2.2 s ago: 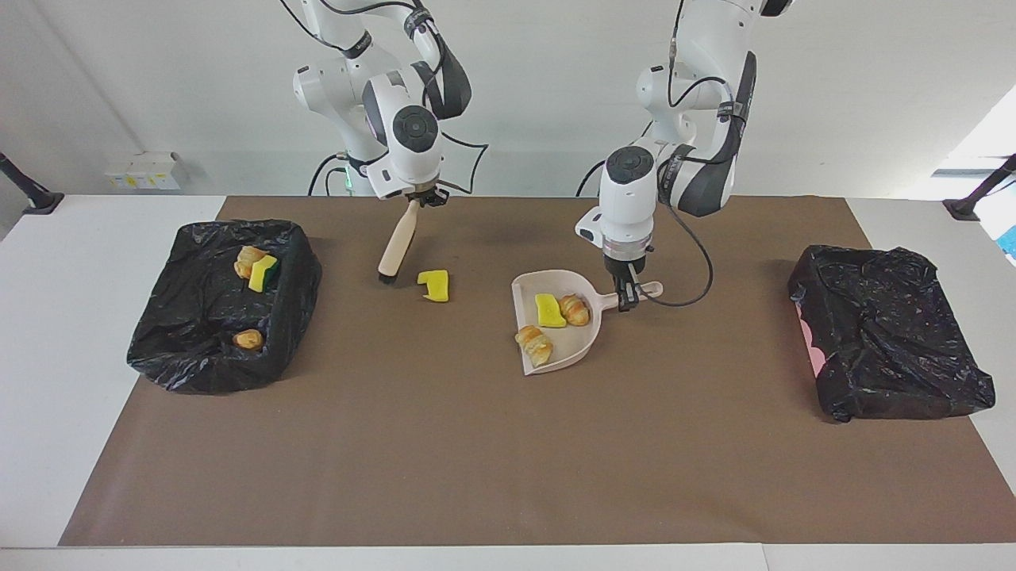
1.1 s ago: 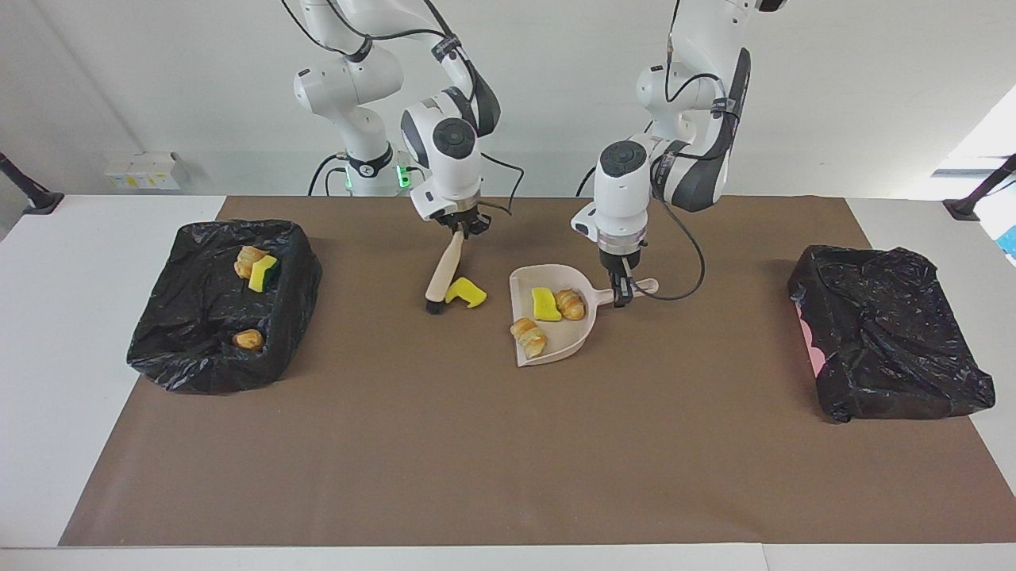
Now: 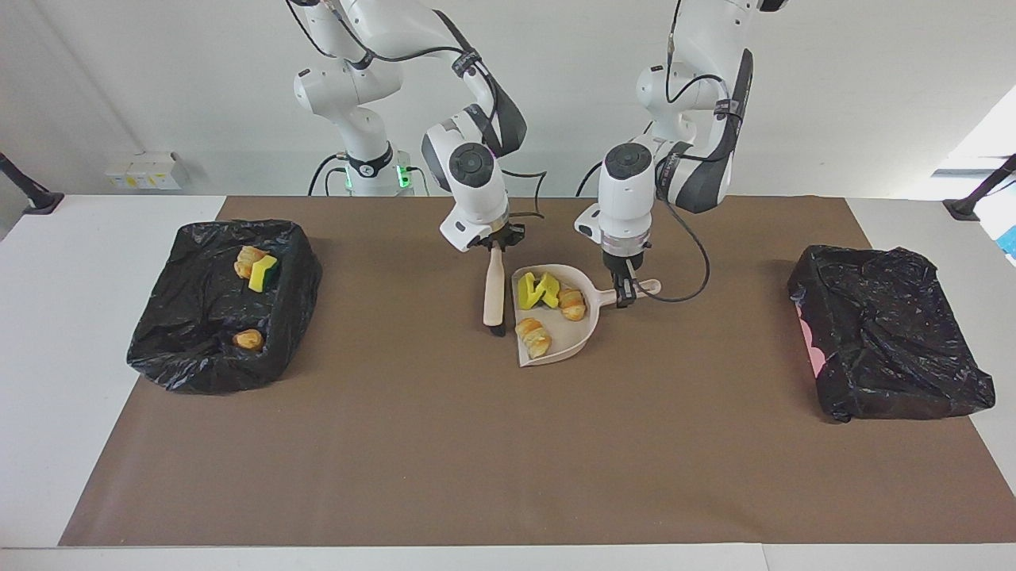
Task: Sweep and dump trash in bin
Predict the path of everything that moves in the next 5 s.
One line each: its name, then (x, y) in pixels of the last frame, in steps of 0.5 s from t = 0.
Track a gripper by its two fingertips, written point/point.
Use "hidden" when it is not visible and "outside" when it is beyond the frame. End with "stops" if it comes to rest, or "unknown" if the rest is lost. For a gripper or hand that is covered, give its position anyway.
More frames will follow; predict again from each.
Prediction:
beige hand brush: (495, 285) (490, 284) (507, 267) (540, 238) stops
pale pink dustpan: (565, 312) (578, 314) (650, 319) (762, 310) (861, 287) (924, 262) (944, 252) (954, 255) (966, 261) (955, 269) (868, 304)
yellow-green sponge piece: (529, 290) (539, 291) (609, 295) (715, 287) (811, 266) (871, 246) (891, 239) (897, 247) (891, 270) (870, 298) hidden
yellow-green sponge piece: (548, 290) (558, 290) (630, 293) (735, 285) (832, 262) (892, 241) (911, 232) (915, 237) (897, 255) (856, 278) hidden
small golden croissant: (571, 303) (582, 305) (655, 308) (764, 295) (862, 272) (924, 246) (947, 235) (954, 241) (933, 258) (881, 279) hidden
long striped bread roll: (533, 336) (546, 338) (623, 347) (752, 340) (862, 316) (922, 292) (938, 283) (944, 289) (934, 305) (900, 322) hidden
robot's left gripper: (619, 297)/(621, 307) (635, 302)/(639, 313) (714, 299)/(720, 311) (826, 275)/(838, 287) (924, 246)/(939, 256) (996, 215)/(1012, 224) outside outside outside outside (923, 242)/(941, 251)
robot's right gripper: (494, 248)/(504, 248) (483, 247)/(494, 247) (501, 231)/(511, 231) (530, 206)/(540, 206) (532, 214)/(542, 214) (523, 218)/(551, 218) (485, 221)/(529, 223) (428, 225)/(477, 222) (333, 228)/(386, 221) (263, 221)/(318, 218) (224, 212)/(281, 211)

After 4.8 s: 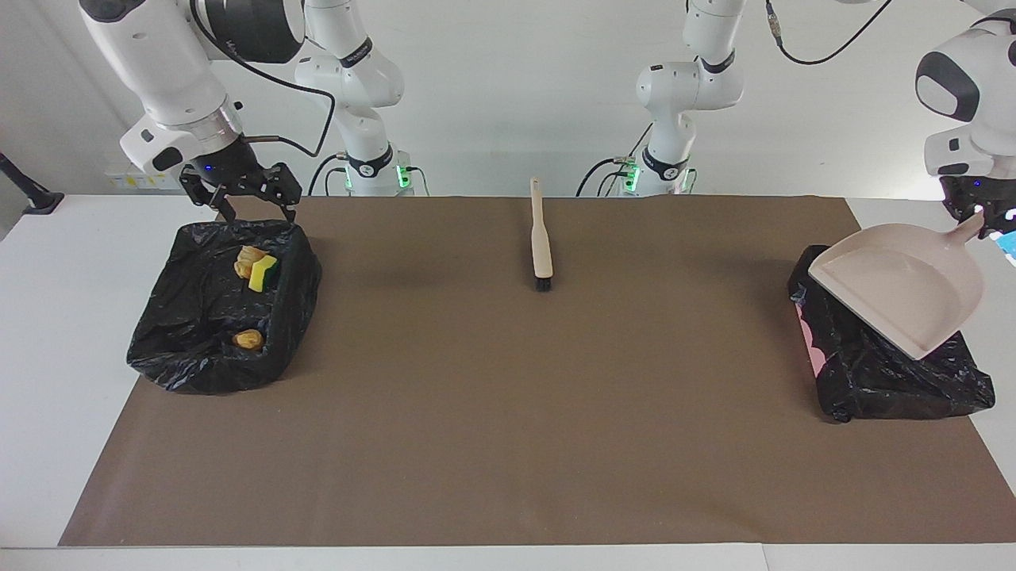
pale pink dustpan: (902, 284) (799, 335) (702, 359) (609, 369) (579, 385) (565, 388) stops
robot's left gripper: (967, 225)/(984, 234) (831, 271)/(849, 278) (698, 293)/(714, 297) (596, 305)/(611, 305) (559, 322)/(573, 321) (547, 328)/(561, 327) (540, 328)/(569, 327) (589, 315)/(638, 315) (695, 261)/(752, 262) (756, 200)/(816, 202) (769, 183)/(830, 186)
robot's right gripper: (235, 219)/(291, 218) (219, 201)/(277, 200) (221, 201)/(279, 200) (223, 201)/(281, 200) (223, 201)/(281, 200) (226, 200)/(283, 201) stops

